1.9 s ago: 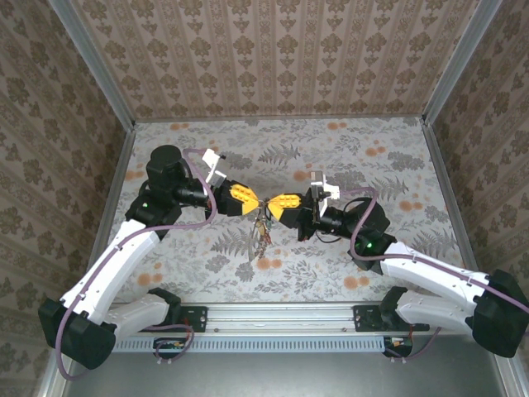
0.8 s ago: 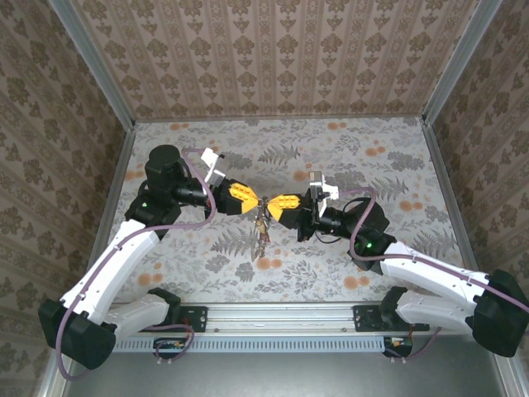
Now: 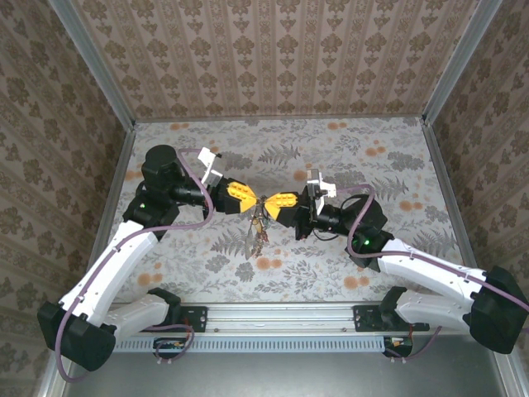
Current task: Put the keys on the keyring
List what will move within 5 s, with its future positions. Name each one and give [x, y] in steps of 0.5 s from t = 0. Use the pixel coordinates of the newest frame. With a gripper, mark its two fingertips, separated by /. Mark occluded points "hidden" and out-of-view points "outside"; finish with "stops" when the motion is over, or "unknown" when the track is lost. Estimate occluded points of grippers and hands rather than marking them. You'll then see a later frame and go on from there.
robot's right gripper: [266, 204]/[266, 203] [264, 201]/[264, 201] [263, 198]/[263, 197] [259, 195]/[259, 194] [261, 198]/[261, 198] [265, 204]/[265, 203] stops

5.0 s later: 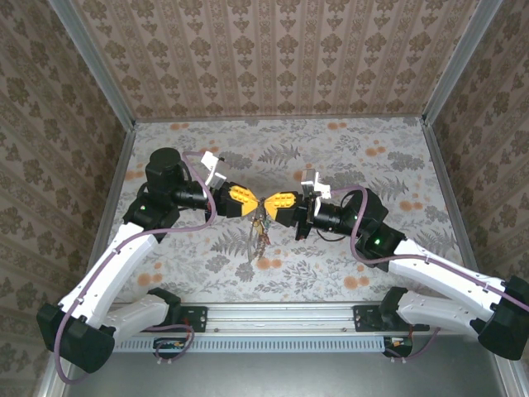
metal keyring with keys: [259, 231] [257, 231] [257, 231] [258, 232] [258, 232] [248, 230] [246, 231] [244, 234] stops
robot's left gripper: [257, 204]/[257, 204] [257, 204]/[257, 204] [257, 204]/[257, 204] [257, 204]/[257, 204] [256, 205]/[256, 205] [249, 204]/[249, 204] [244, 204]/[244, 204] [242, 208]/[242, 208] stops
robot's right gripper: [266, 203]/[266, 202] [267, 202]/[267, 202] [265, 202]/[265, 201] [266, 202]/[266, 201] [267, 203]/[267, 202] [272, 213]/[272, 213] [258, 217]/[259, 216] [255, 212]/[255, 212] [251, 211]/[252, 210] stops

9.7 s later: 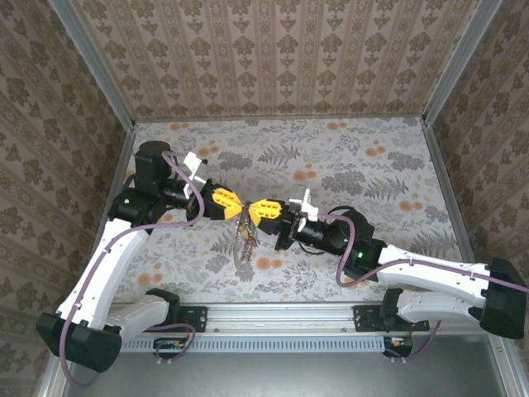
metal keyring with keys: [246, 236] [246, 236] [246, 236] [243, 235] [242, 235] [241, 237] [239, 237] [238, 239] [243, 247] [248, 257] [247, 252]
robot's right gripper: [251, 208]/[251, 208] [251, 208]/[251, 208] [251, 208]/[251, 207] [250, 208]/[250, 207] [246, 206]/[246, 205] [242, 204]/[242, 203] [241, 206]/[242, 205] [243, 209]/[243, 209] [244, 226]/[244, 225] [246, 230]/[247, 229] [251, 225]/[251, 224]

